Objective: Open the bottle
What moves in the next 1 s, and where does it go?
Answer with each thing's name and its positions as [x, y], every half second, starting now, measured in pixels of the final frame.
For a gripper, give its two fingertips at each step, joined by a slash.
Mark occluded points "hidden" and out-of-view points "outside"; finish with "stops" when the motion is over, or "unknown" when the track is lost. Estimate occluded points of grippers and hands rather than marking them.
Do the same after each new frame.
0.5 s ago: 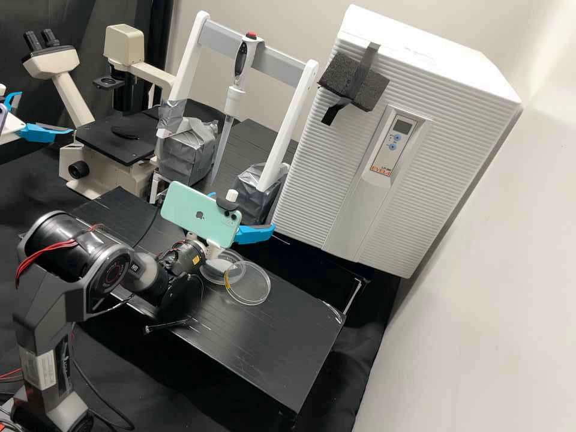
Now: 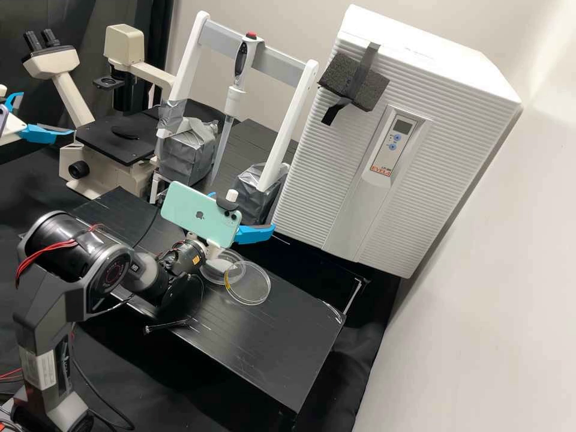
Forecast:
robot's left gripper: [73, 135]/[20, 103] [99, 155]/[76, 114] [100, 178]/[90, 128]

